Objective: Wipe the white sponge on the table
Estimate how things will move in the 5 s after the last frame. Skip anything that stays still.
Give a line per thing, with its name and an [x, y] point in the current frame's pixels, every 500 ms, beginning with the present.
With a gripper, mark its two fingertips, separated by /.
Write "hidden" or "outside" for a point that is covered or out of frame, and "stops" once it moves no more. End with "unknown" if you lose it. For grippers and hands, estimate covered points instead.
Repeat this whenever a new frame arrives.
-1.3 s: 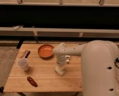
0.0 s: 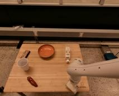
white sponge: [72, 87] [65, 83] [62, 81] [57, 80] [54, 79] [52, 77] [52, 74] [54, 71] [56, 70] [58, 70] [59, 71]
robot's right gripper: [75, 86]/[75, 86] [68, 82]/[68, 82] [64, 80]/[64, 81] [60, 79]/[59, 79] [56, 77]/[56, 78] [54, 75]/[53, 76] [53, 72]/[53, 72] [55, 68]/[55, 69] [58, 68]/[58, 69] [61, 69]/[61, 70] [62, 69]/[61, 71]

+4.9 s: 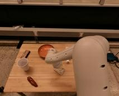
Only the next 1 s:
robot's right gripper: [61, 69]/[61, 70] [63, 66]/[60, 74] [63, 64]/[58, 74]

